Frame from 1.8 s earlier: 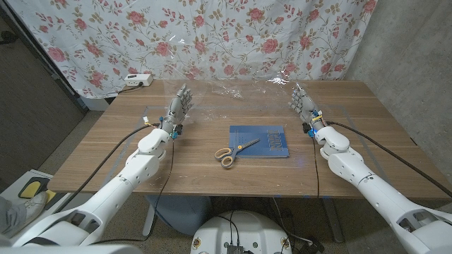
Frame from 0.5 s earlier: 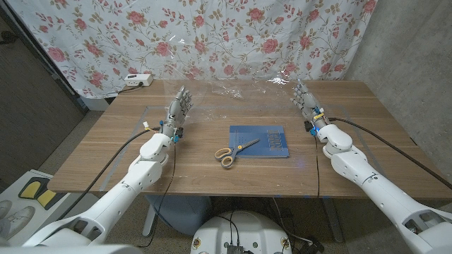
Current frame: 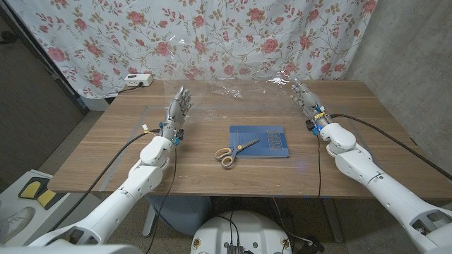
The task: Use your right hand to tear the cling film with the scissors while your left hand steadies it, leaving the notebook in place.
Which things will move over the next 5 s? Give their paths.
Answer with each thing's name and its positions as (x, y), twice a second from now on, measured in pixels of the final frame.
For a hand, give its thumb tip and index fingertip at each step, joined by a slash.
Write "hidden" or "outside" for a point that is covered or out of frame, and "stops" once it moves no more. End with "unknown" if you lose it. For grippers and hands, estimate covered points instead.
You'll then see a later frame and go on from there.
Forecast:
right robot hand: (294, 90)/(295, 81) (288, 95)/(289, 82) (284, 94)/(284, 81) (279, 93)/(279, 80) (275, 92)/(274, 80) (270, 96)/(270, 82) (264, 99)/(266, 85) (259, 103)/(262, 85) (255, 108)/(256, 85) (251, 112)/(251, 88) (248, 115)/(247, 90)

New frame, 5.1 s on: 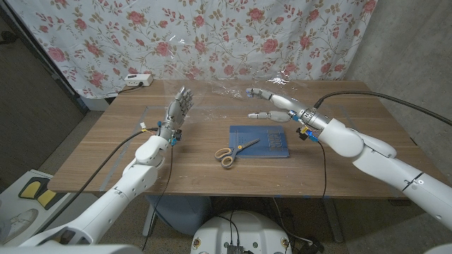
right robot hand: (248, 116)/(246, 90) (246, 120)/(243, 94) (243, 124)/(238, 99) (238, 130)/(233, 103) (235, 134)/(229, 108) (232, 137)/(226, 110) (231, 137)/(224, 112) (230, 137)/(222, 113) (230, 136)/(221, 114) stops

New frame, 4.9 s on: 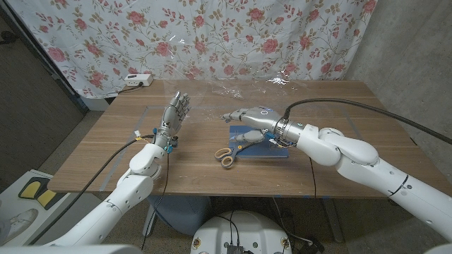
right robot hand: (230, 139)/(222, 117) (231, 140)/(222, 119) (231, 141)/(222, 121) (232, 143)/(221, 123) (233, 145)/(221, 124) (234, 148)/(221, 126) (235, 149)/(222, 129) (237, 151)/(224, 131) (239, 153)/(225, 133) (242, 155)/(227, 134) (244, 156)/(227, 136)

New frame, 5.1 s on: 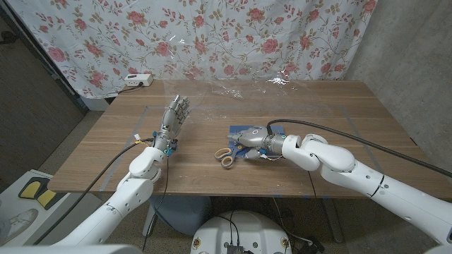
scissors with grey and yellow handles: (234, 152) (234, 152) (234, 152) (234, 154) (235, 155) (235, 154) (235, 150) (235, 145) (237, 139) (240, 132) (246, 127)
right robot hand: (244, 157)/(227, 137) (243, 159)/(227, 139) (242, 157)/(227, 140) (240, 157)/(226, 140) (239, 158)/(226, 143) (240, 156)/(227, 144) (240, 152)/(228, 141) (240, 147)/(228, 136) (241, 141)/(230, 129) (245, 135)/(232, 123) (251, 129)/(238, 119)

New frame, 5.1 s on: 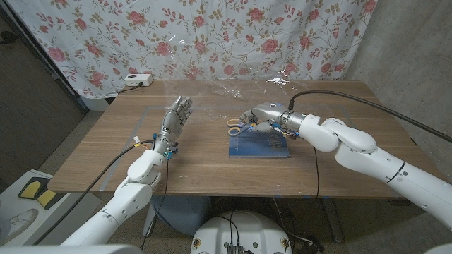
scissors with grey and yellow handles: (247, 126) (250, 123) (253, 121) (254, 121) (254, 119) (256, 116) (257, 113) (258, 112) (257, 111) stops
left robot hand: (180, 97)/(189, 97) (181, 95)/(189, 96) (182, 95)/(190, 95) (184, 94)/(192, 95) (188, 94)/(197, 94) (193, 93)/(201, 91) (198, 94)/(204, 90) (204, 96)/(208, 92) (211, 100)/(212, 94) (216, 104)/(217, 96) (221, 109)/(221, 100)
right robot hand: (253, 128)/(239, 119) (256, 125)/(243, 116) (259, 121)/(245, 112) (259, 121)/(244, 111) (259, 119)/(244, 107) (260, 117)/(244, 103) (261, 114)/(246, 101) (263, 113)/(246, 100) (262, 112)/(245, 99) (260, 112)/(242, 100) (259, 110)/(240, 98)

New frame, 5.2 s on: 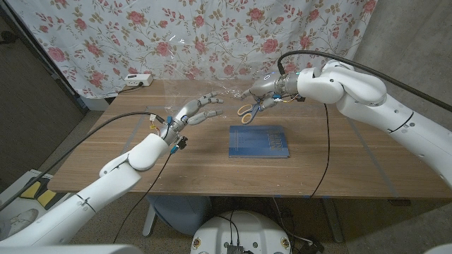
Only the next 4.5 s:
scissors with grey and yellow handles: (254, 109) (254, 109) (251, 109) (249, 109) (248, 107) (247, 108) (245, 108) stops
left robot hand: (223, 111)/(223, 102) (225, 113)/(225, 101) (228, 113)/(227, 102) (230, 114)/(230, 103) (232, 115)/(232, 105) (233, 115)/(234, 106) (234, 116)/(235, 107) (235, 118)/(236, 107) stops
right robot hand: (258, 108)/(239, 97) (258, 107)/(238, 97) (256, 108)/(236, 97) (254, 108)/(234, 97) (252, 107)/(233, 95) (251, 107)/(231, 95) (250, 107)/(230, 96) stops

